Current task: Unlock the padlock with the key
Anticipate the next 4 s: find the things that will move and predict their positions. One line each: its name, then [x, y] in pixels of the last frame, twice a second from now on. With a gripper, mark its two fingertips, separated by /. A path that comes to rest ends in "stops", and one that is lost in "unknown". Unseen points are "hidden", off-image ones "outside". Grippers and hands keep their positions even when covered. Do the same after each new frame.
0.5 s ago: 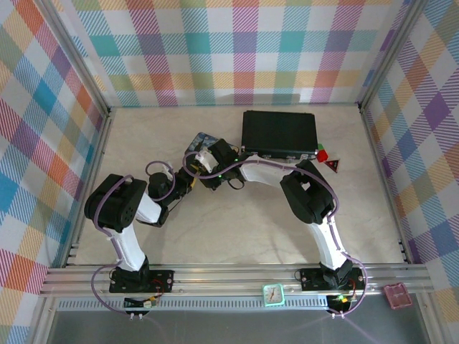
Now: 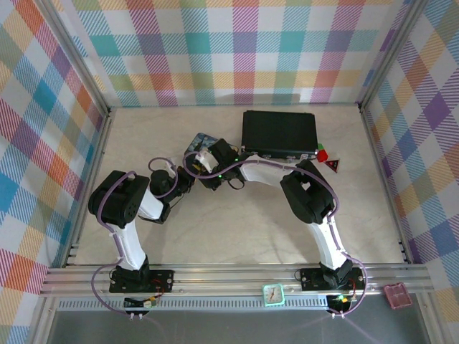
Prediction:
small bunch of keys: hidden hidden [204, 188] [212, 207] [216, 213] stops
robot's left gripper: [199, 168]/[200, 168] [195, 174]/[195, 174] [189, 177]/[189, 177] [208, 197]/[208, 196] [201, 204]/[218, 196] [166, 175]/[190, 166] [126, 179]/[151, 169] [134, 178]/[157, 172] [141, 177]/[165, 173]
robot's right gripper: [203, 183]/[204, 182] [210, 187]/[218, 182] [226, 177]/[240, 173] [269, 171]/[288, 170] [303, 167]/[322, 169] [304, 167]/[323, 167] [306, 166]/[329, 166] stops

